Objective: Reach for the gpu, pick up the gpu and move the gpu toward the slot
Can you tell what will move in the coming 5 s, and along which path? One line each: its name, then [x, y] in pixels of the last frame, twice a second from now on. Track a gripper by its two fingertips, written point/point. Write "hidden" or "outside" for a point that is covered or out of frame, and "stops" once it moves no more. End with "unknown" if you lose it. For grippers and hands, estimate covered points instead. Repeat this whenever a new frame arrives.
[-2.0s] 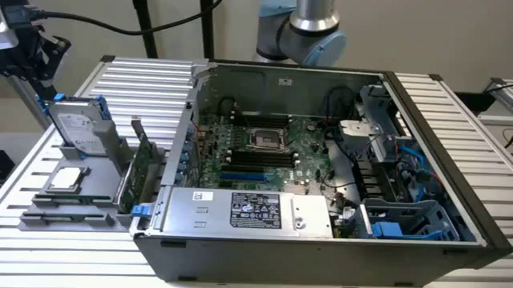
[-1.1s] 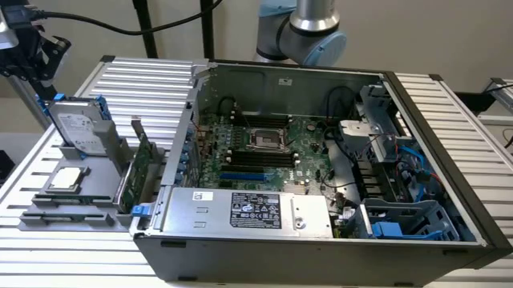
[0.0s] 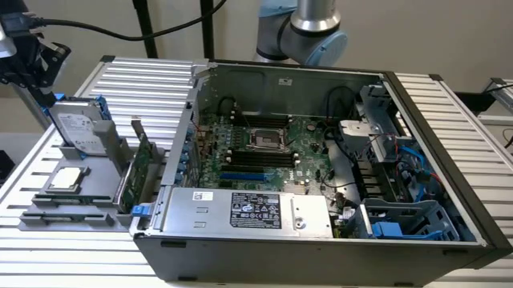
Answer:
black two-finger gripper: [46, 106]/[52, 105] [59, 114]/[65, 113] [76, 120]/[83, 119] [93, 125]/[100, 124] [102, 128]/[108, 126] [104, 129]/[110, 128] [106, 130]/[112, 129] [109, 132]/[115, 130] [106, 132]/[119, 131] [100, 132]/[124, 132] [100, 135]/[125, 136]

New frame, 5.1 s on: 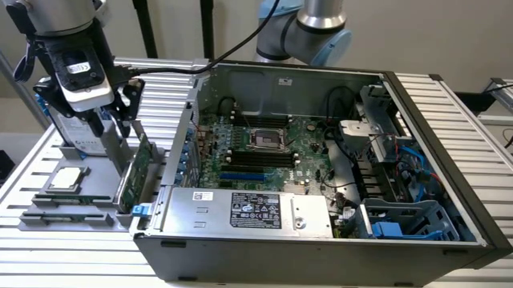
black two-finger gripper: [100, 136]/[125, 137] [101, 140]/[125, 141] [101, 144]/[126, 144] [102, 147]/[127, 147] [104, 150]/[128, 150] [106, 154]/[130, 154] [108, 158]/[131, 158] [109, 161]/[133, 161] [111, 165]/[134, 165] [113, 168]/[136, 168] [115, 171]/[137, 171]

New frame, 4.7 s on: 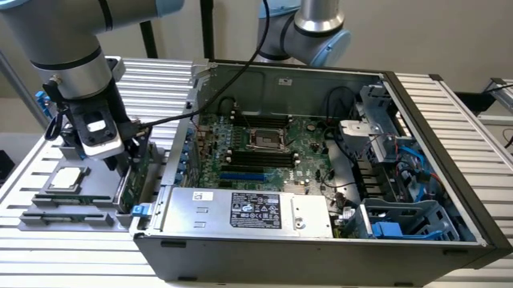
black two-finger gripper: [113, 169]/[136, 169] [116, 171]/[138, 171] [117, 172]/[139, 172] [117, 173]/[139, 173] [118, 173]/[139, 173] [120, 173]/[138, 173] stops

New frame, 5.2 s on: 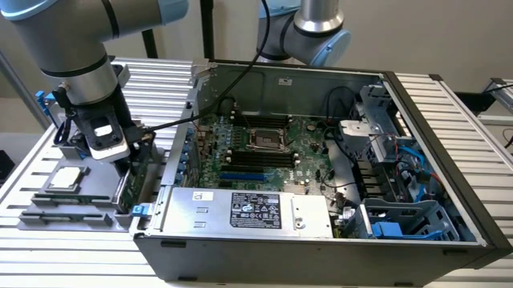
green graphics card: [134, 173] [132, 173] [131, 173] [130, 172] [128, 170] [127, 166] [124, 160] [120, 153] [117, 146] [116, 139] [119, 132]
black two-finger gripper: [123, 174]/[135, 174] [122, 174]/[134, 174] [121, 173]/[134, 173] [120, 172]/[133, 172] [119, 171]/[132, 171] [117, 166]/[130, 166] [113, 159]/[127, 159] [111, 151]/[125, 151] [109, 142]/[123, 142] [108, 131]/[122, 131] [110, 121]/[125, 121]

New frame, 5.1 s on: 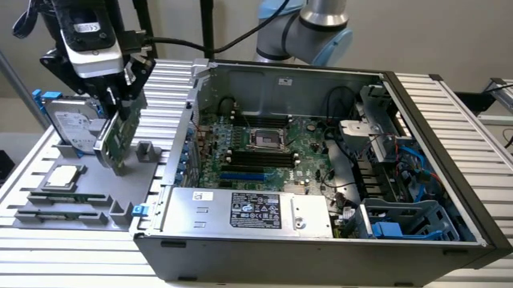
green graphics card: [119, 130] [132, 125] [145, 119] [158, 114] [172, 110] [187, 110] [202, 110] [220, 110] [238, 111] [256, 112] [272, 114]
black two-finger gripper: [111, 119]/[125, 119] [124, 112]/[139, 112] [137, 105]/[152, 105] [151, 97]/[166, 99] [166, 93]/[181, 94] [183, 93]/[198, 95] [201, 94]/[215, 95] [218, 94]/[232, 96] [234, 96]/[248, 97] [251, 98]/[265, 100] [267, 100]/[281, 102]

